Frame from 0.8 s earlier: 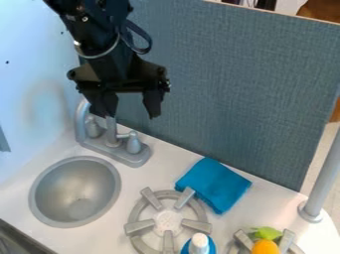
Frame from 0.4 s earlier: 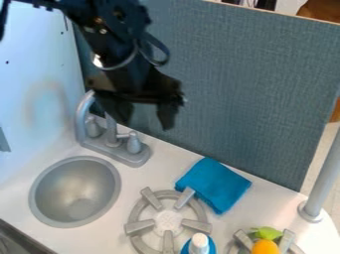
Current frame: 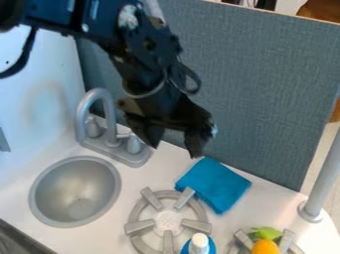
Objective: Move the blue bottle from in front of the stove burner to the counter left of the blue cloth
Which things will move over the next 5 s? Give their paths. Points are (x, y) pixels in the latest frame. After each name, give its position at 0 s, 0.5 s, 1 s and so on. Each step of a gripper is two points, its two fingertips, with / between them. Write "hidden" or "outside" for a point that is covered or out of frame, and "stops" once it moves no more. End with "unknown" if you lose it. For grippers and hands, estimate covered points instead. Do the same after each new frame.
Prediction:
blue bottle with white cap: (199, 249) (199, 249) (199, 249) (199, 249) (200, 250) (202, 251) (203, 247) (203, 221) (187, 177) (172, 156) (166, 155)
black robot gripper: (156, 148)/(193, 158) (169, 182)/(207, 196) (182, 215)/(220, 235) (189, 234)/(227, 252) (191, 243)/(226, 252) (192, 247)/(221, 252) (195, 236)/(217, 244) (195, 197)/(213, 205) (178, 152)/(195, 158) (163, 134)/(179, 138) (157, 134)/(172, 137)

